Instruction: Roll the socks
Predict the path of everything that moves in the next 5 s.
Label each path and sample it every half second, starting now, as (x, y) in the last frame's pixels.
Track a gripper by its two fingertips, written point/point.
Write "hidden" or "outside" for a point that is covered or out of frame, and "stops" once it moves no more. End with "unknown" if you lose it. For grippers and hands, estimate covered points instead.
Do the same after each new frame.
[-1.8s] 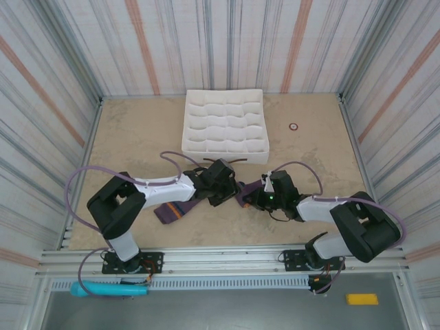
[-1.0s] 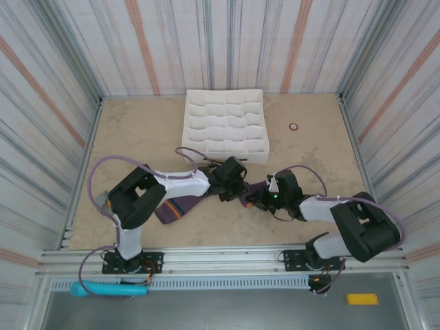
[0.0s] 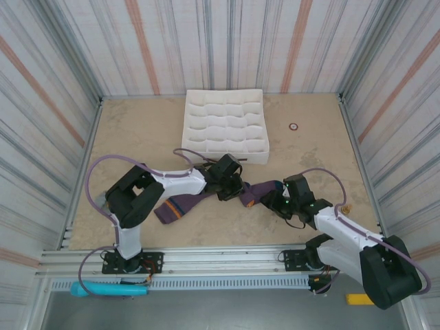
purple sock with teal toe: (260, 192) (255, 191) (252, 191) (249, 191) (247, 191) (247, 193) (247, 193) (247, 193) (247, 193) (250, 192) (254, 190)
robot's left gripper: (241, 193)/(243, 192) (240, 195)/(242, 194) (239, 198)/(241, 197) (231, 200)/(233, 198) (229, 199)/(231, 198) (229, 200)/(231, 199) (229, 200)/(231, 198) (229, 199)/(231, 197) (225, 201)/(237, 192) (222, 194)/(238, 184) (225, 195)/(238, 188)
robot's right gripper: (261, 200)/(270, 207) (266, 193)/(270, 196) (261, 182)/(261, 182) (252, 181)/(259, 184) (241, 199)/(259, 196) (236, 212)/(250, 203) (230, 212)/(243, 202) (235, 207)/(238, 204) (236, 205)/(237, 204) (241, 201)/(243, 201) (250, 197)/(251, 198)

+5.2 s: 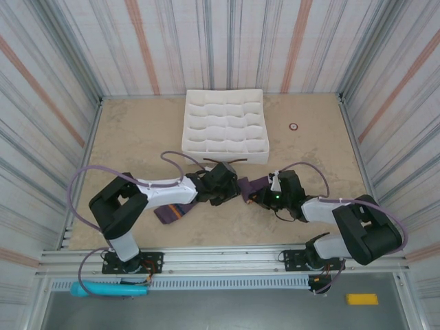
purple sock with teal toe: (256, 189) (261, 189) (264, 189) (266, 189) (263, 191) (253, 193) (243, 195) (239, 197) (239, 198) (242, 199) (244, 200)
robot's left gripper: (227, 196)/(239, 190) (236, 192)/(247, 188) (244, 190)/(253, 186) (250, 189)/(258, 185) (253, 188)/(257, 187) (241, 188)/(245, 187) (222, 197)/(226, 195) (222, 200)/(225, 197) (223, 202)/(226, 199) (225, 203)/(228, 200) (228, 203)/(231, 200)
robot's right gripper: (251, 197)/(252, 198) (253, 197)/(254, 198) (255, 198)/(256, 199) (257, 197)/(258, 198) (260, 198)/(265, 202) (262, 193)/(270, 199) (250, 189)/(262, 193) (240, 205)/(253, 200) (233, 212)/(245, 202) (229, 214)/(241, 203) (234, 208)/(236, 206)

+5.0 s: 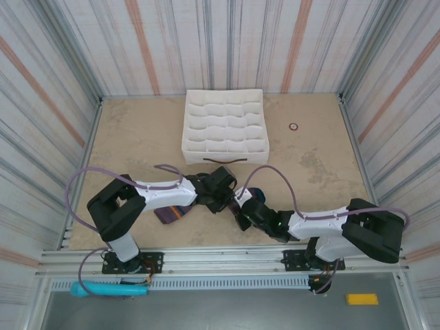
purple sock with teal toe: (244, 200) (247, 201) (252, 201) (263, 205) (267, 206) (269, 207) (271, 207) (272, 208) (269, 205) (261, 200) (258, 199)
robot's left gripper: (228, 203)/(231, 200) (224, 206)/(234, 196) (221, 200)/(232, 191) (226, 200)/(238, 194) (243, 202)/(255, 198) (253, 204)/(261, 202) (257, 204)/(263, 202) (260, 204)/(264, 203) (252, 198)/(256, 196) (246, 195)/(249, 194) (246, 196)/(249, 194)
robot's right gripper: (234, 208)/(236, 206) (242, 208)/(244, 208) (248, 208)/(250, 208) (260, 211)/(261, 212) (263, 212)/(264, 213) (263, 212)/(264, 213) (265, 212)/(266, 213) (267, 213)/(268, 214) (265, 201)/(276, 207) (271, 197)/(282, 201) (265, 197)/(271, 199)

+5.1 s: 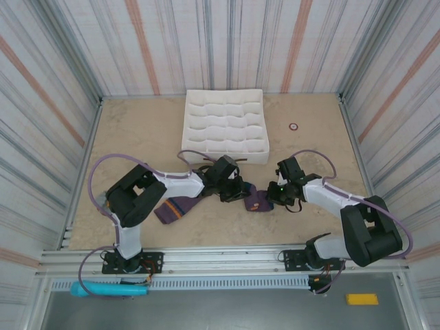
purple sock with teal toe: (258, 199) (252, 195) (246, 192) (245, 191) (245, 191) (245, 190) (245, 189) (248, 187) stops
robot's left gripper: (246, 196)/(249, 195) (244, 198)/(247, 197) (237, 197)/(239, 195) (235, 197)/(237, 196) (236, 198)/(238, 196) (235, 198)/(237, 196) (234, 197)/(237, 194) (229, 199)/(241, 191) (237, 191)/(248, 185) (241, 191)/(250, 186) (244, 189)/(248, 188)
robot's right gripper: (267, 198)/(269, 198) (257, 184)/(258, 184) (249, 178)/(250, 178) (242, 171)/(258, 170) (236, 205)/(251, 196) (236, 205)/(249, 196) (241, 199)/(242, 198) (245, 194)/(247, 194) (249, 191)/(250, 192) (250, 191)/(251, 191) (247, 190)/(256, 195)

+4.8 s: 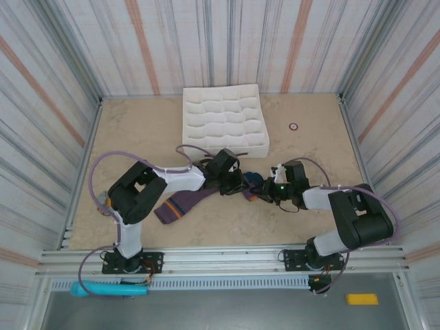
white divided organizer box: (225, 123) (225, 123) (225, 123) (225, 123) (225, 123) (225, 123) (226, 122) (231, 118) stops
robot's left gripper: (244, 189)/(248, 187) (242, 191)/(245, 189) (239, 196)/(242, 194) (237, 196)/(242, 193) (232, 197)/(245, 189) (238, 190)/(248, 185) (244, 189)/(254, 184) (251, 187)/(256, 185) (252, 193)/(256, 192) stops
robot's right gripper: (250, 190)/(252, 192) (238, 192)/(254, 191) (238, 200)/(253, 193) (242, 198)/(245, 197) (247, 195)/(249, 195) (249, 191)/(251, 192) (253, 190)/(255, 192) (256, 189)/(259, 193) (259, 181)/(272, 192) (250, 195)/(267, 202) (247, 196)/(266, 200)

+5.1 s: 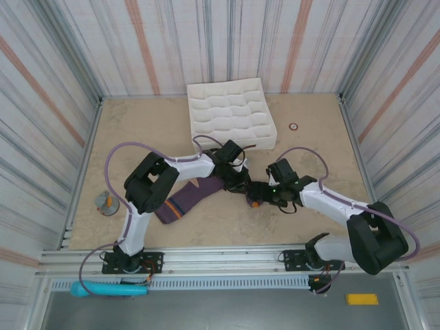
purple sock with teal toe: (255, 194) (251, 196) (249, 197) (251, 195) (255, 195) (257, 194) (260, 193) (260, 193) (260, 192) (265, 189) (270, 186)
robot's left gripper: (250, 193)/(254, 192) (245, 197)/(250, 195) (245, 198)/(250, 195) (239, 198)/(251, 191) (243, 193)/(252, 188) (249, 191)/(256, 189) (254, 189)/(257, 188) (254, 190)/(257, 189) (254, 189)/(257, 188) (251, 189)/(259, 186) (240, 176)/(251, 172)
robot's right gripper: (249, 195)/(269, 199) (247, 194)/(262, 194) (245, 200)/(255, 199) (248, 198)/(251, 198) (254, 196)/(256, 198) (257, 195)/(258, 197) (259, 189)/(269, 199) (252, 192)/(268, 198) (252, 193)/(263, 196) (257, 193)/(258, 194) (268, 194)/(270, 195)

